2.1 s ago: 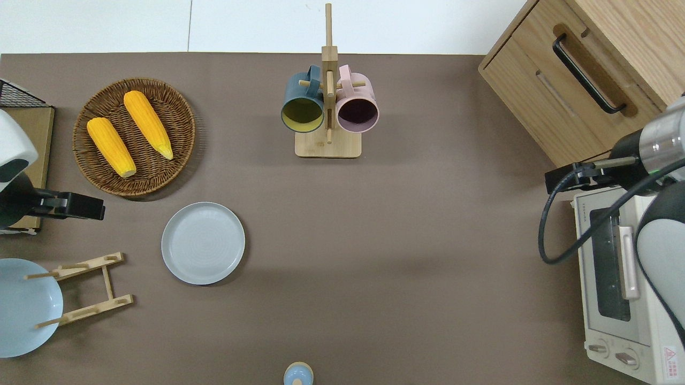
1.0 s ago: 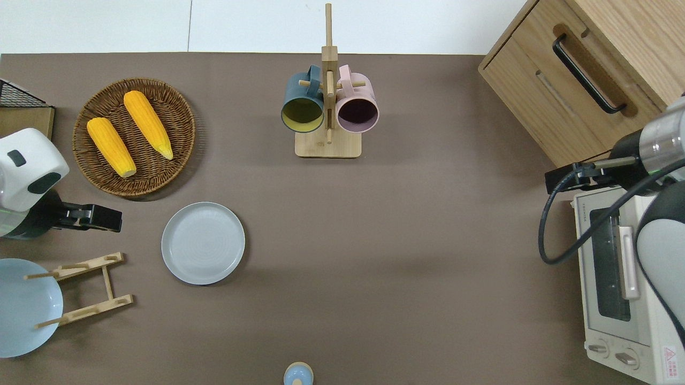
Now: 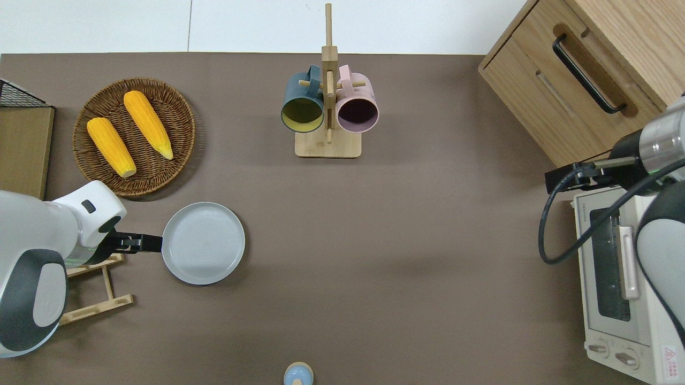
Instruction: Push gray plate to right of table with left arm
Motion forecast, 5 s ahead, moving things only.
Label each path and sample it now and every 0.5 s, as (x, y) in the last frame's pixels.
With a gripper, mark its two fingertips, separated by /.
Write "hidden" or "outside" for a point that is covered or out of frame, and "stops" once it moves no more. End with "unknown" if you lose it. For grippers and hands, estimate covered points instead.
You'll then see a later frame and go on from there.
gray plate: (203, 243) (203, 243) (203, 243) (203, 243) (203, 243) (204, 244) (212, 246) (235, 246) (268, 247) (302, 250) (337, 253)
robot's left gripper: (156, 246)/(111, 245) (167, 250)/(124, 252) (176, 253)/(136, 256) (183, 253)/(145, 257) (178, 253)/(155, 255) (169, 251)/(166, 251) (169, 250)/(168, 250) (201, 250)/(200, 250) (232, 252)/(232, 252) (263, 257)/(263, 257) (298, 261)/(297, 261)

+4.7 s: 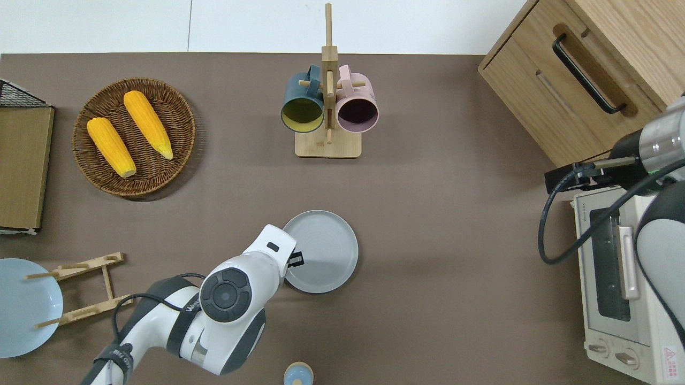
gray plate: (318, 251) (354, 254) (385, 257) (413, 260) (436, 265) stops
robot's left gripper: (282, 260)/(282, 260) (315, 264)/(314, 264) (343, 268)/(342, 268) (377, 274)/(377, 274) (397, 280)/(396, 281) (406, 280)/(391, 286) (415, 277)/(381, 291) (404, 268)/(368, 279) (376, 256)/(335, 266) (315, 242)/(269, 250) (247, 232)/(198, 237)

